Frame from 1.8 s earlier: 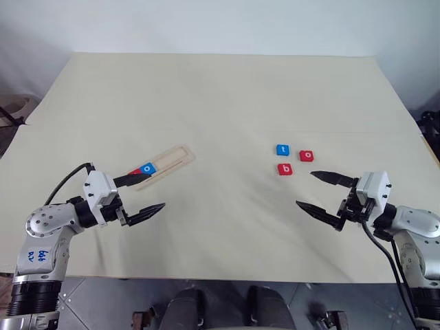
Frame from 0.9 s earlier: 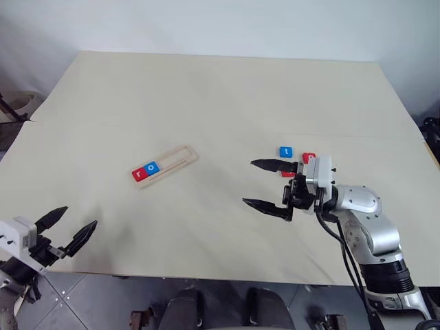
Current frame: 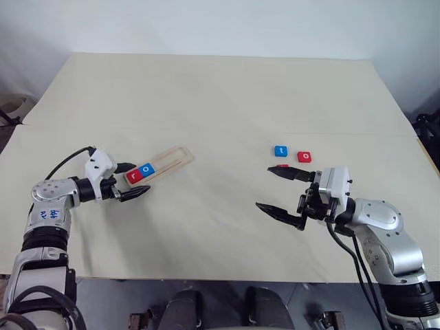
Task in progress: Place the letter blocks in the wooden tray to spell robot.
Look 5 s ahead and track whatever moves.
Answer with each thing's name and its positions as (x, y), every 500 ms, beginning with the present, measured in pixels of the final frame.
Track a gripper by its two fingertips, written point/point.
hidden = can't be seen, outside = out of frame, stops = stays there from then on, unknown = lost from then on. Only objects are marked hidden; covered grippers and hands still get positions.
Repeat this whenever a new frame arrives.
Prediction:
wooden tray: (159, 168) (178, 172) (228, 190) (242, 195) (243, 195) (243, 195) (242, 195) stops
red letter r block: (134, 176) (154, 178) (203, 189) (217, 191) stops
blue letter o block: (146, 170) (169, 173) (219, 188) (233, 192) stops
red letter b block: (283, 170) (288, 172) (288, 171) (287, 171) (287, 171) (287, 171) (287, 170) (286, 170) (285, 170) (290, 170) (299, 171)
left gripper: (136, 166)/(151, 186) (156, 169)/(166, 190) (207, 178)/(209, 203) (222, 181)/(222, 207) (180, 174)/(188, 201) (153, 166)/(167, 193) (162, 159)/(175, 188) (165, 159)/(178, 188) (168, 159)/(181, 188) (171, 160)/(184, 191) (176, 163)/(188, 194)
right gripper: (267, 168)/(255, 203) (279, 168)/(266, 201) (317, 190)/(299, 219) (337, 202)/(316, 229) (332, 173)/(308, 194) (324, 152)/(298, 167) (318, 156)/(293, 169) (318, 156)/(291, 168) (318, 157)/(290, 167) (311, 162)/(288, 168) (311, 167)/(292, 170)

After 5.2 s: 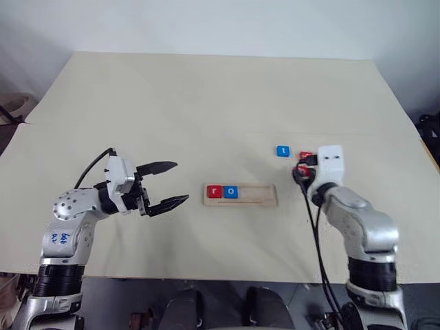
red letter b block: (303, 171) (305, 192) (302, 196) (302, 196) (302, 196) (301, 196) (289, 191) (265, 185) (248, 189) (244, 191) (242, 191)
left gripper: (178, 164)/(189, 196) (187, 166)/(197, 197) (182, 168)/(192, 198) (185, 173)/(194, 206) (190, 180)/(196, 215) (197, 186)/(199, 223) (197, 186)/(200, 223) (193, 185)/(200, 221) (192, 182)/(199, 218) stops
right gripper: (311, 169)/(294, 171) (314, 190)/(296, 192) (316, 187)/(289, 198) (316, 185)/(302, 206) (310, 182)/(306, 208) (302, 184)/(303, 206) (290, 184)/(291, 198) (265, 179)/(266, 193) (248, 181)/(250, 198) (245, 181)/(247, 201) (246, 187)/(247, 198)

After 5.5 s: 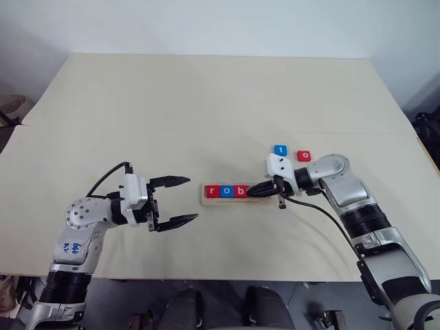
left gripper: (190, 179)/(199, 214) (191, 178)/(199, 212) (192, 175)/(200, 209) (195, 173)/(201, 206) (194, 171)/(202, 204) (194, 169)/(202, 203) (193, 168)/(202, 201) (191, 165)/(201, 198) (190, 166)/(201, 197) (195, 164)/(204, 197) (195, 164)/(205, 198)
right gripper: (247, 192)/(247, 195) (280, 193)/(272, 200) (321, 195)/(305, 207) (357, 193)/(331, 210) (326, 158)/(301, 170) (312, 145)/(288, 155) (311, 146)/(287, 155) (310, 145)/(286, 152) (328, 143)/(300, 144) (314, 155)/(291, 155) (316, 159)/(298, 159)

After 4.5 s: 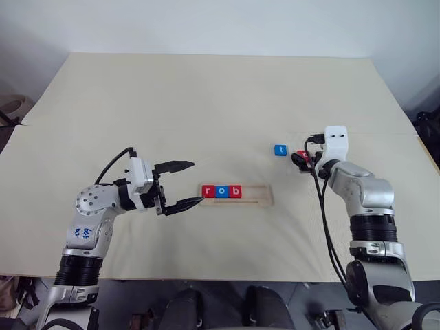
red letter o block: (304, 156) (308, 159) (310, 188) (307, 193) (307, 193) (281, 192) (255, 191) (250, 188) (250, 190) stops
left gripper: (195, 164)/(204, 197) (195, 164)/(205, 198) (201, 162)/(210, 195) (199, 167)/(208, 200) (194, 172)/(201, 206) (190, 175)/(198, 208) (186, 179)/(195, 211) (187, 178)/(195, 211) (187, 178)/(196, 211) (187, 176)/(196, 209) (187, 174)/(197, 207)
right gripper: (314, 155)/(291, 155) (316, 159)/(298, 159) (319, 187)/(300, 186) (329, 170)/(300, 179) (314, 181)/(311, 207) (285, 182)/(282, 203) (255, 184)/(254, 199) (249, 181)/(249, 196) (248, 177)/(248, 201) (248, 175)/(248, 193) (243, 185)/(243, 188)

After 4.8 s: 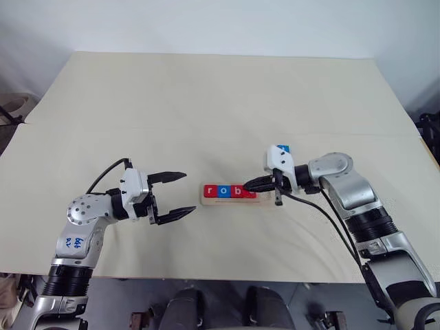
wooden tray: (237, 195) (237, 195) (235, 195) (234, 195) (234, 195) (233, 195) (232, 195) (231, 195) stops
blue letter o block: (223, 191) (223, 191) (222, 191) (220, 191) (221, 191) (219, 191) (219, 191) (217, 192) stops
blue letter t block: (283, 150) (283, 150) (283, 150) (283, 150) (284, 151) (282, 150) (281, 150) (281, 149) (290, 155) (293, 177) (293, 188)
right gripper: (243, 185)/(243, 188) (244, 186)/(244, 188) (249, 188)/(249, 190) (254, 190)/(254, 192) (313, 185)/(299, 200) (338, 179)/(313, 194) (310, 154)/(284, 160) (293, 149)/(275, 153) (299, 156)/(284, 160) (305, 179)/(284, 184) (307, 186)/(291, 202)

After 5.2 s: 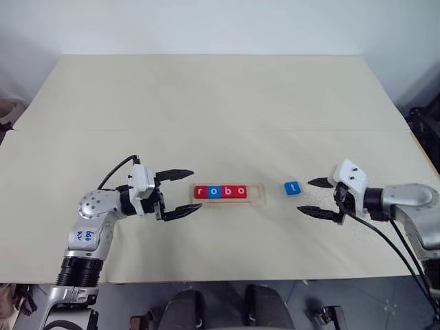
blue letter t block: (292, 188) (296, 189) (279, 183) (259, 186) (258, 190) (257, 191) hidden (264, 188) (263, 188) (261, 194) (259, 196)
right gripper: (307, 183)/(296, 208) (293, 176)/(291, 198) (278, 176)/(277, 191) (259, 179)/(259, 195) (257, 179)/(258, 204) (255, 181)/(257, 195) (247, 190)/(247, 192) (258, 182)/(258, 184) (270, 179)/(270, 181) (265, 187)/(265, 189) (267, 188)/(267, 190)

